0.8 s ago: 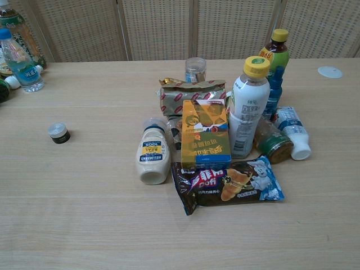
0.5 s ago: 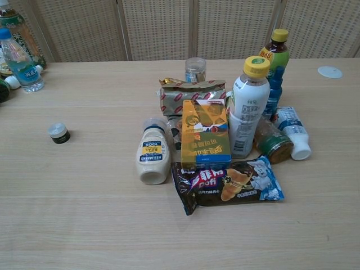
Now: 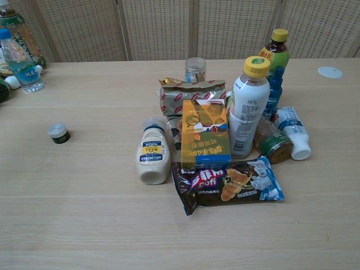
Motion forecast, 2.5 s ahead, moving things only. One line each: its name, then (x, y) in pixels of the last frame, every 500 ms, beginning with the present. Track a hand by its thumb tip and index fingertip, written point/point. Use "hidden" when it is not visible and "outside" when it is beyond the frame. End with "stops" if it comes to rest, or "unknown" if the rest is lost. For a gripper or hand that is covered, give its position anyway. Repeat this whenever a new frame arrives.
small black jar with clear lid: (59, 133) (59, 133) (59, 133) (59, 133) (58, 133) (55, 118)
left robot hand: outside (27, 129)/(53, 89) (54, 142)/(77, 106) (58, 144)/(69, 120) (59, 145)/(64, 127) (56, 130)/(61, 112)

